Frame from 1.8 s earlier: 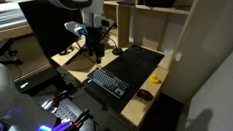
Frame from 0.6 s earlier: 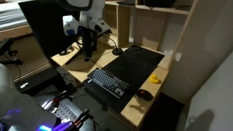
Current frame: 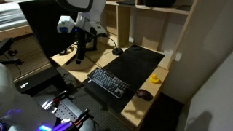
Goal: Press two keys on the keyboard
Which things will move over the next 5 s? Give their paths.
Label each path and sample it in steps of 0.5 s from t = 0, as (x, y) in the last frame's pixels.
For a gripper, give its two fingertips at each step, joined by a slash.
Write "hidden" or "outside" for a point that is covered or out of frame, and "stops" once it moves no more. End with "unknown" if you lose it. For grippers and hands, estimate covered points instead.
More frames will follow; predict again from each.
gripper: (79, 64)/(79, 54) (83, 62)/(83, 52) (98, 55)/(97, 45) (84, 56)/(85, 46) (82, 56)/(83, 46) (83, 57)/(84, 47) (87, 78)/(91, 69) (88, 80)/(91, 71) (91, 85)/(94, 77) (92, 87)/(96, 79) (93, 88)/(97, 80)

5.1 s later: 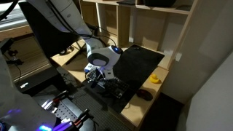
gripper: (93, 88)/(97, 80) (93, 88)/(97, 80) (91, 88)/(96, 81) (87, 90)/(93, 83) (90, 88)/(97, 81) (90, 88)/(97, 82) (89, 88)/(96, 82) (89, 87)/(97, 81) (84, 87)/(93, 83) (86, 85)/(95, 82) (95, 85)/(103, 80)

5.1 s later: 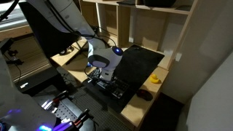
gripper: (95, 85)/(103, 80) (90, 87)/(98, 83) (90, 87)/(99, 83) (90, 87)/(99, 82) (90, 87)/(99, 83) (92, 87)/(101, 83) (91, 90)/(101, 86) (88, 89)/(95, 84) (90, 84)/(97, 77) (95, 73)/(101, 65) (93, 68)/(99, 60)

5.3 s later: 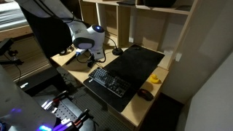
gripper: (91, 68)/(96, 60) (93, 64)/(98, 58) (95, 62)/(100, 55) (96, 63)/(101, 56) (97, 64)/(102, 57) (98, 64)/(103, 58) (98, 65)/(103, 58) (98, 64)/(104, 57) (97, 68)/(103, 62) (98, 64)/(104, 58) (99, 62)/(105, 56)

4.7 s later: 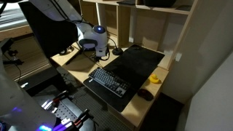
gripper: (99, 62)/(105, 56) (99, 62)/(105, 56) (99, 62)/(105, 56) (97, 67)/(104, 62) (98, 67)/(105, 62) (98, 67)/(105, 62) (97, 67)/(105, 62) (94, 61)/(102, 55) (94, 63)/(102, 57) (95, 64)/(103, 58) (98, 66)/(105, 61)

